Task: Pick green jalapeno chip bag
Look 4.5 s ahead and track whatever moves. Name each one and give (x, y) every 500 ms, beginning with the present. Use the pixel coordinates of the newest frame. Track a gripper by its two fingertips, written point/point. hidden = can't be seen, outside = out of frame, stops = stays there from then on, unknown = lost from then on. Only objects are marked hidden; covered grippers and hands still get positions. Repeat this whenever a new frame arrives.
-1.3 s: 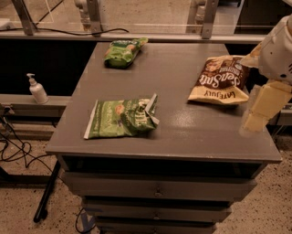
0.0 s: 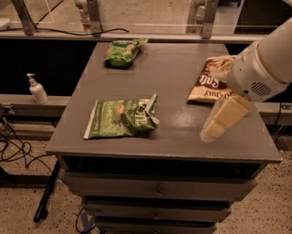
green jalapeno chip bag: (122, 117) (122, 117) (122, 117) (120, 118) (117, 118) (116, 117) (117, 114) (119, 96) (123, 75) (126, 61)
robot gripper: (206, 138)/(211, 75) (176, 139)/(187, 81) (146, 140)/(163, 88) (141, 135)/(153, 100) (136, 131)/(143, 113) (134, 125)/(137, 118) (137, 115)/(141, 109) (135, 87)/(138, 82) (136, 59)/(139, 55) (138, 40)/(141, 36)

